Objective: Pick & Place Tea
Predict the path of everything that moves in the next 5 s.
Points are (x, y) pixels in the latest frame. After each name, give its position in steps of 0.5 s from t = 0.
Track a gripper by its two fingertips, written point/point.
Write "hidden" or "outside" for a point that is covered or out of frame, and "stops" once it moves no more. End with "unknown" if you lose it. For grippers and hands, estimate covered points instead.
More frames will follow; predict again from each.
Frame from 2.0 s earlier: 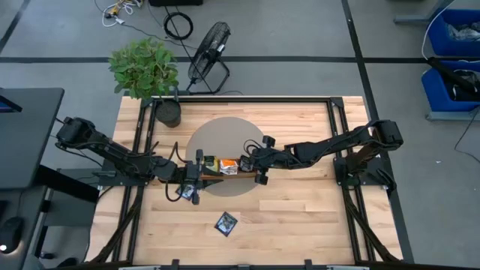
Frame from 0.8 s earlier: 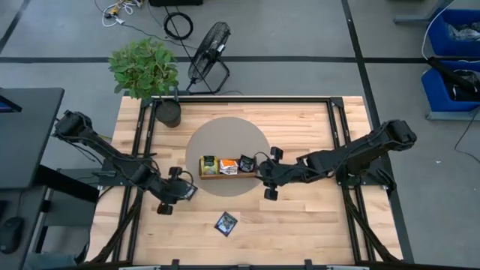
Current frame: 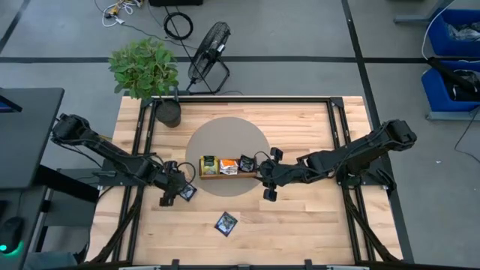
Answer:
dark blue tea packet: (187, 191) (188, 191) (189, 191) (190, 192) (193, 189) (198, 183) (203, 178) (207, 170) (209, 163) (209, 161) (211, 159)
robot's left gripper: (180, 182)/(179, 194) (181, 182)/(180, 193) (181, 184)/(181, 190) (182, 187)/(182, 187) (182, 193)/(182, 193) (186, 189)/(186, 189) (195, 173)/(195, 173) (202, 163)/(202, 163) (201, 156)/(201, 156) (200, 153)/(200, 153) (200, 151)/(200, 151)
robot's right gripper: (254, 177)/(255, 170) (254, 177)/(255, 170) (254, 177)/(255, 170) (254, 177)/(255, 170) (253, 177)/(255, 170) (249, 178)/(251, 171) (238, 172)/(240, 165) (227, 166)/(230, 158) (210, 160)/(214, 152) (207, 159)/(212, 151) (208, 155)/(210, 152)

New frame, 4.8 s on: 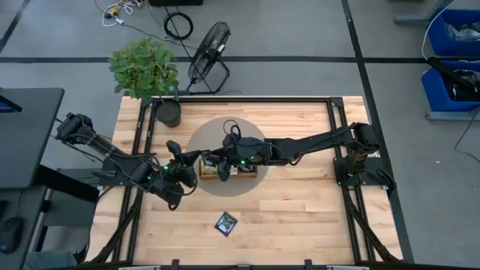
dark blue tea packet: (209, 160) (213, 159) (217, 157) (223, 164) (223, 179) (222, 182) (220, 180) stops
robot's left gripper: (200, 151)/(200, 151) (200, 151)/(200, 152) (199, 153)/(201, 159) (197, 156)/(202, 167) (208, 170)/(212, 184) (217, 173)/(219, 187) (218, 178)/(218, 182) (216, 180)/(216, 180) stops
robot's right gripper: (208, 158)/(211, 152) (209, 153)/(209, 153) (216, 154)/(216, 154) (227, 161)/(227, 161) (226, 180)/(226, 180) (226, 182)/(226, 182) (225, 178)/(225, 178) (231, 180)/(231, 175) (227, 179)/(227, 168) (222, 180)/(221, 170) (221, 179)/(221, 172)

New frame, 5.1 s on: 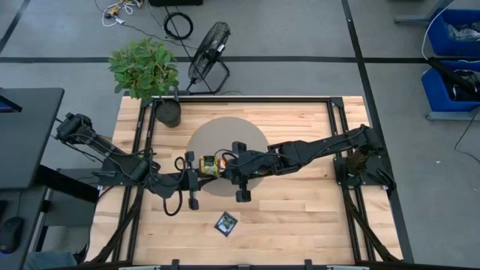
dark blue tea packet: (221, 176) (229, 168) (240, 165) (245, 163) stops
robot's left gripper: (217, 177)/(217, 177) (215, 175)/(215, 179) (213, 175)/(213, 179) (213, 177)/(213, 182) (213, 177)/(213, 182) (213, 177)/(213, 181) (213, 177)/(213, 181) (213, 177)/(213, 182) (213, 177)/(213, 181) (211, 177)/(211, 181) (208, 178)/(208, 183)
robot's right gripper: (221, 177)/(221, 174) (231, 166)/(231, 166) (245, 164)/(245, 164) (249, 162)/(249, 162) (249, 158)/(249, 158) (247, 161)/(247, 161) (247, 163)/(247, 163) (246, 163)/(247, 159) (248, 159)/(249, 154) (245, 191)/(244, 186) (233, 224)/(230, 210)

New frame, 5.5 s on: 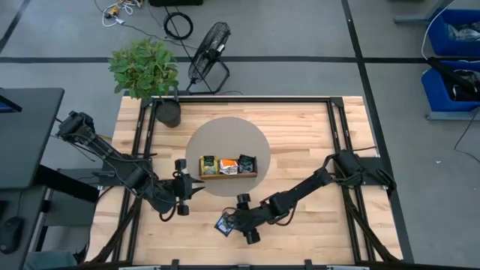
dark blue tea packet: (226, 224) (225, 224) (225, 224) (226, 224) (227, 224) (228, 224) (231, 221) (233, 214) (231, 194) (228, 175) (222, 175)
robot's left gripper: (204, 182)/(205, 187) (204, 182)/(205, 187) (204, 182)/(205, 187) (204, 182)/(205, 187) (204, 182)/(205, 187) (204, 182)/(205, 187) (204, 182)/(205, 187) (204, 182)/(205, 187) (205, 180)/(206, 185) (212, 169)/(214, 173) (213, 171)/(215, 175)
robot's right gripper: (236, 228)/(233, 214) (235, 229)/(233, 215) (233, 226)/(233, 214) (235, 221)/(235, 211) (236, 218)/(237, 212) (233, 223)/(235, 211) (238, 215)/(238, 211) (237, 208)/(237, 208) (234, 185)/(234, 185) (234, 169)/(234, 169) (228, 169)/(228, 169)

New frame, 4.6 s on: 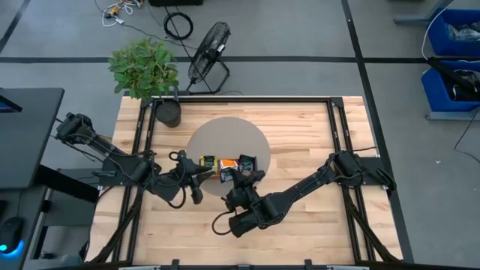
dark blue tea packet: (227, 175) (221, 175) (216, 175) (215, 175) (216, 174) (216, 176) (217, 177) (217, 176) (218, 175) (224, 170) (236, 163)
robot's right gripper: (233, 169)/(233, 169) (228, 168)/(228, 168) (224, 169)/(224, 169) (222, 169)/(222, 169) (220, 174)/(221, 172) (222, 186)/(225, 173) (220, 181)/(220, 169) (221, 177)/(221, 166) (221, 174)/(221, 172) (225, 171)/(225, 171) (246, 159)/(246, 159)

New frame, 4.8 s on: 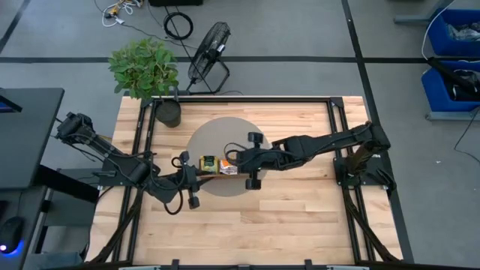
dark blue tea packet: (233, 164) (241, 163) (245, 162) stops
robot's left gripper: (213, 173)/(214, 177) (213, 173)/(214, 178) (213, 173)/(214, 178) (213, 173)/(214, 178) (213, 173)/(214, 178) (213, 173)/(213, 178) (212, 168)/(213, 173) (219, 173)/(219, 174) (205, 159)/(205, 160) (185, 151)/(185, 151) (183, 149)/(183, 149)
robot's right gripper: (238, 161)/(238, 161) (251, 158)/(251, 158) (251, 158)/(251, 158) (248, 161)/(248, 161) (248, 162)/(248, 162) (248, 167)/(249, 163) (261, 163)/(262, 158) (273, 163)/(273, 162) (279, 173)/(279, 173) (275, 173)/(275, 173) (277, 170)/(277, 169)

